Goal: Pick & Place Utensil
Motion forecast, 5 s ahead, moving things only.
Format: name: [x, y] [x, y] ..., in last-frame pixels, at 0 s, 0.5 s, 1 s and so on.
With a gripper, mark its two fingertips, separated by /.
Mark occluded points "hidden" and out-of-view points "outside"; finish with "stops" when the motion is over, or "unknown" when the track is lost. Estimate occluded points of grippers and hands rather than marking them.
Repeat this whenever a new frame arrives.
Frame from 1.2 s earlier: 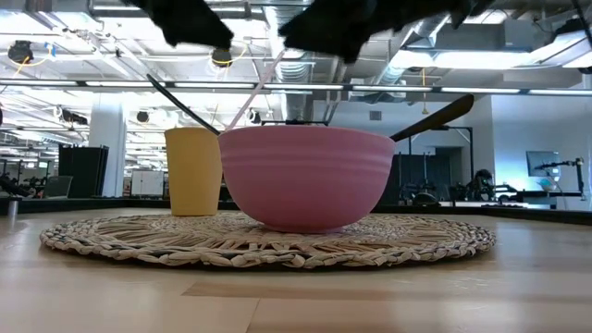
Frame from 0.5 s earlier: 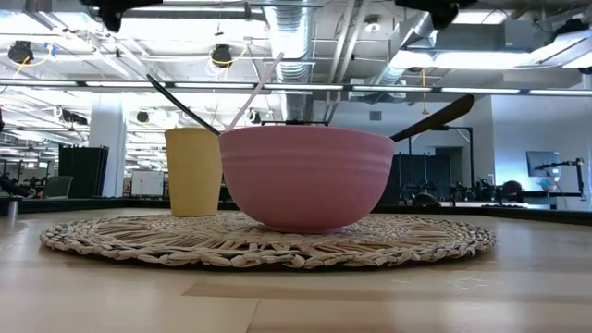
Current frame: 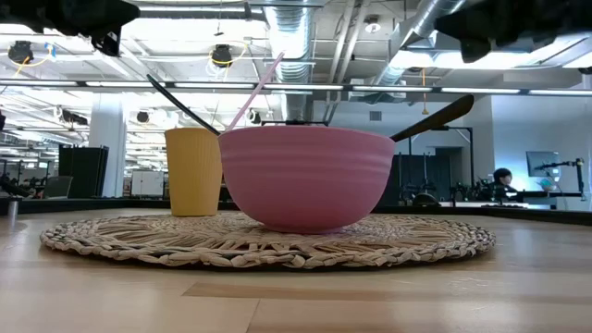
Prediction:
robot's left gripper: [139, 15]/[138, 14] [141, 41]/[141, 41] [135, 43]/[135, 43] stops
robot's right gripper: [434, 23]/[433, 23] [454, 57]/[454, 57] [462, 64]/[462, 64] stops

